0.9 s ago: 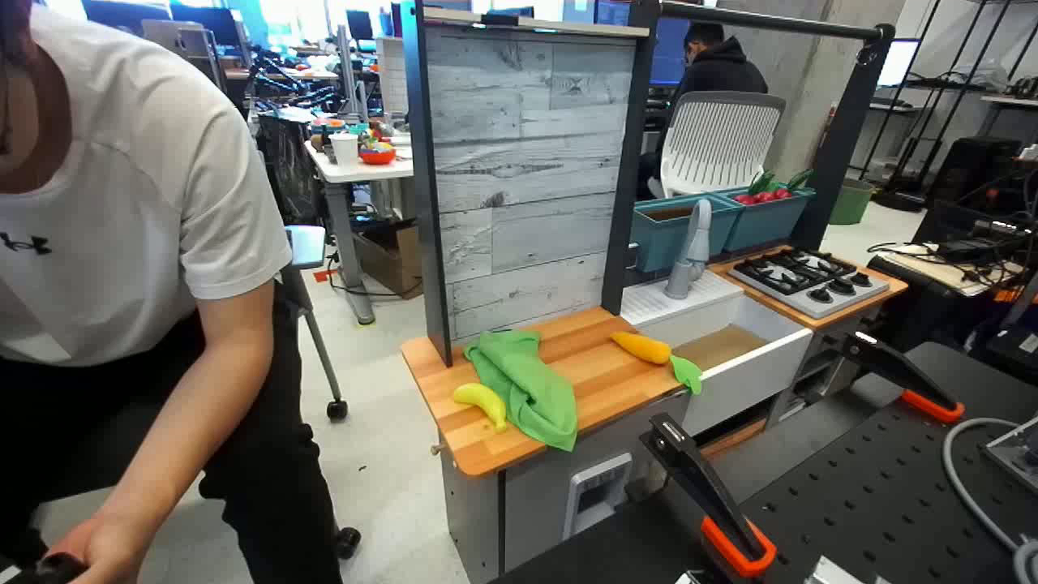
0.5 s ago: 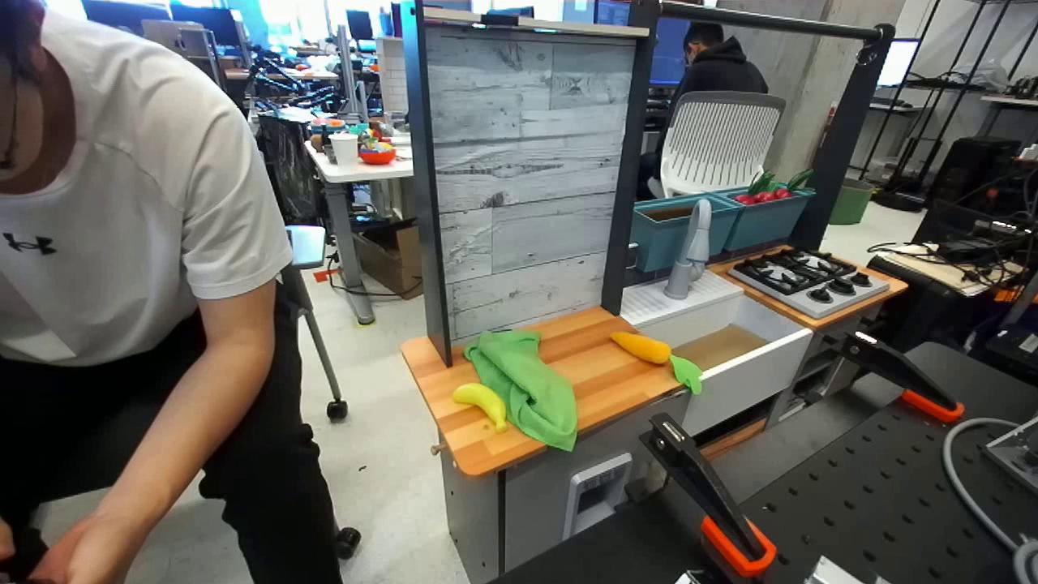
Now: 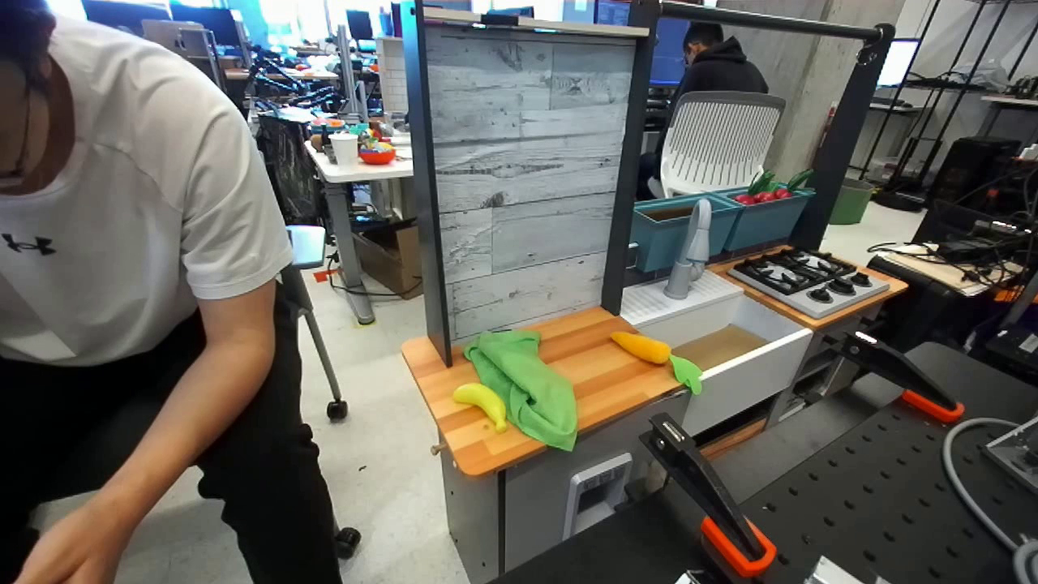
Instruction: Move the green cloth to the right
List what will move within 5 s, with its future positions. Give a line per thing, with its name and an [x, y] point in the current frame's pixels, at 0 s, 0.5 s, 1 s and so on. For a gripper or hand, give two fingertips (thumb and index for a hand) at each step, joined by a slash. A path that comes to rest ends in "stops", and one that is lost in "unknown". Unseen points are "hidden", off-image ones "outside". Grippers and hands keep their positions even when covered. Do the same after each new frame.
green cloth: [525, 386] [525, 386] [525, 386] [525, 386] [525, 386] [525, 386] [525, 386] [524, 386] [525, 383] [540, 376] [555, 369]
hand on the left: outside outside outside outside [91, 393]/[46, 452] [114, 402]/[80, 464] outside outside [27, 429]/[40, 476] [25, 464]/[25, 504] [23, 499]/[11, 532]
hand on the right: [13, 582]/[41, 582] [1, 575]/[7, 582] [0, 559]/[0, 582] [0, 547]/[0, 582] [0, 538]/[0, 582] [0, 530]/[0, 582] [2, 541]/[0, 582] [23, 544]/[18, 582] [56, 549]/[56, 582] [49, 557]/[54, 582] [42, 566]/[53, 582]
gripper: outside [756, 87]/[667, 57] [684, 198]/[607, 174] [620, 269]/[551, 249] [591, 313]/[530, 294] [579, 348]/[522, 334] [566, 368]/[510, 356] [553, 376]/[499, 364] [550, 377]/[497, 364] [561, 370]/[510, 357] [584, 367]/[535, 351]

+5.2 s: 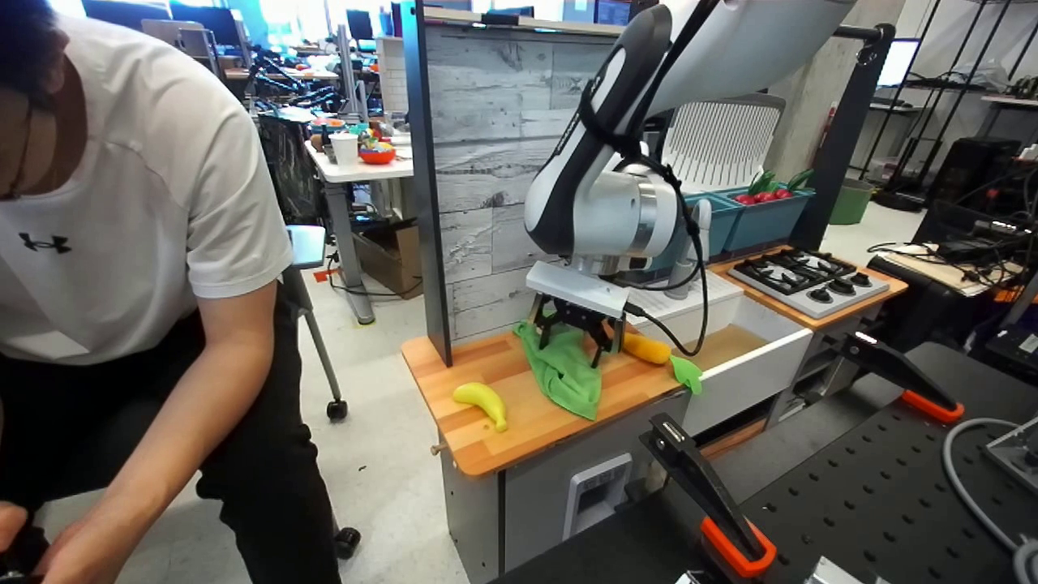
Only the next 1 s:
hand on the left: [23, 513]/[5, 543] [24, 550]/[38, 535] [35, 498]/[26, 520]
hand on the right: [39, 569]/[52, 582] [35, 572]/[49, 582] [46, 546]/[44, 580]
gripper: [594, 365]/[546, 347] [607, 362]/[562, 341] [605, 355]/[561, 332]

